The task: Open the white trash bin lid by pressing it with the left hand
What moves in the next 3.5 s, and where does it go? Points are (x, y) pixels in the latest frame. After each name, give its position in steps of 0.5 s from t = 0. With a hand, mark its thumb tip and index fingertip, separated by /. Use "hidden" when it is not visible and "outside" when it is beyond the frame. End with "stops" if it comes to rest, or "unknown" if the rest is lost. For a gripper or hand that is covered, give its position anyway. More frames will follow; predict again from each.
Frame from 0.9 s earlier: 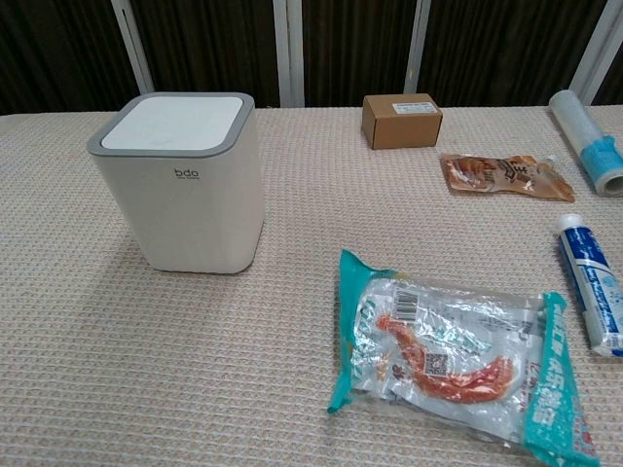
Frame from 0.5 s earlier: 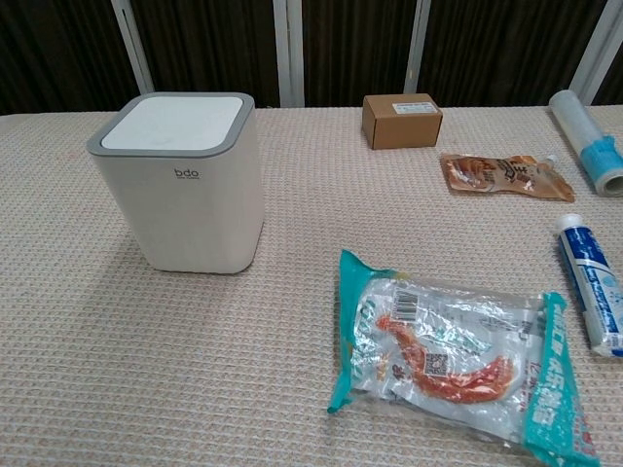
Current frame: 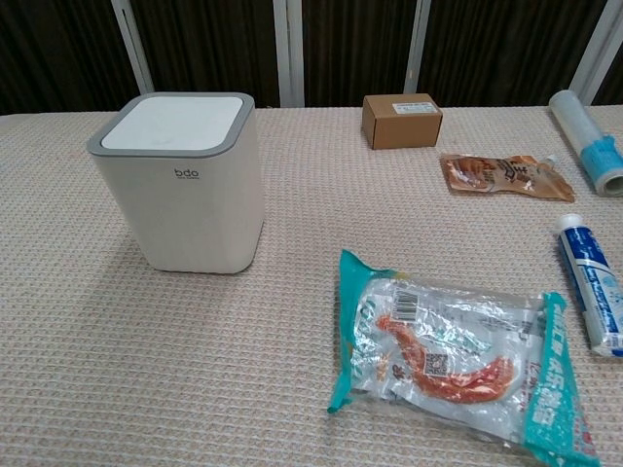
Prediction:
white trash bin lid: (173, 123) (173, 123) (173, 123) (173, 123) (173, 124) (174, 124) (171, 79) (183, 67)
left robot hand: outside outside (39, 99)/(90, 93) (97, 120)/(135, 123) (124, 136)/(155, 142) (129, 136)/(157, 141) (108, 76)/(142, 55) outside

